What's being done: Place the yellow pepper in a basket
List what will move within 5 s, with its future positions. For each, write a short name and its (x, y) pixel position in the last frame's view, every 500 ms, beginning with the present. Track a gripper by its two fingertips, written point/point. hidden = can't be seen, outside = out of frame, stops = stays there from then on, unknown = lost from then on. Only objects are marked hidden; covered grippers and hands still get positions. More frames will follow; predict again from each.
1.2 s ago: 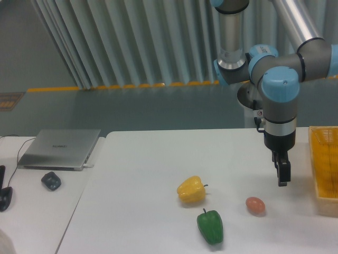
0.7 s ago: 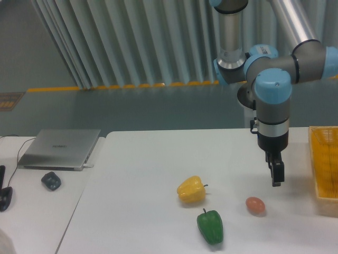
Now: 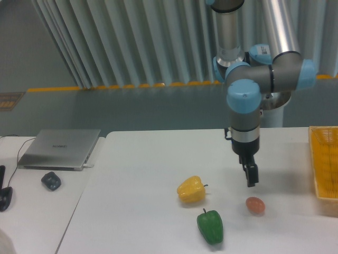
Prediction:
yellow bell pepper: (191, 190) (191, 190) (191, 190) (191, 190) (191, 190) (191, 190) (191, 190) (194, 189) (197, 186) (201, 184) (231, 181)
gripper: (252, 185)/(244, 163) (222, 189)/(212, 169) (197, 181)/(187, 163) (195, 184)/(185, 166) (197, 189)/(187, 171) (203, 191)/(192, 174) (206, 194)/(195, 177) (205, 194)/(195, 177) (204, 192)/(197, 183) (211, 185)/(204, 176) (241, 180)/(235, 169)

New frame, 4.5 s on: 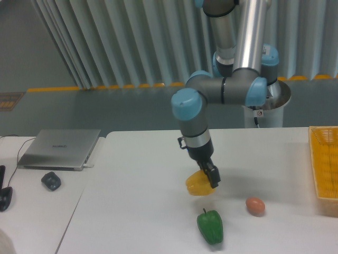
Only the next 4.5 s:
yellow bell pepper: (201, 184) (231, 181) (261, 178) (287, 177) (313, 177) (334, 177) stops
gripper: (211, 185)/(204, 176) (241, 180)/(235, 169) (277, 182)/(271, 171) (311, 178)/(305, 165) outside outside outside (337, 180)/(327, 158) (314, 182)/(305, 160) (298, 189)/(291, 167)

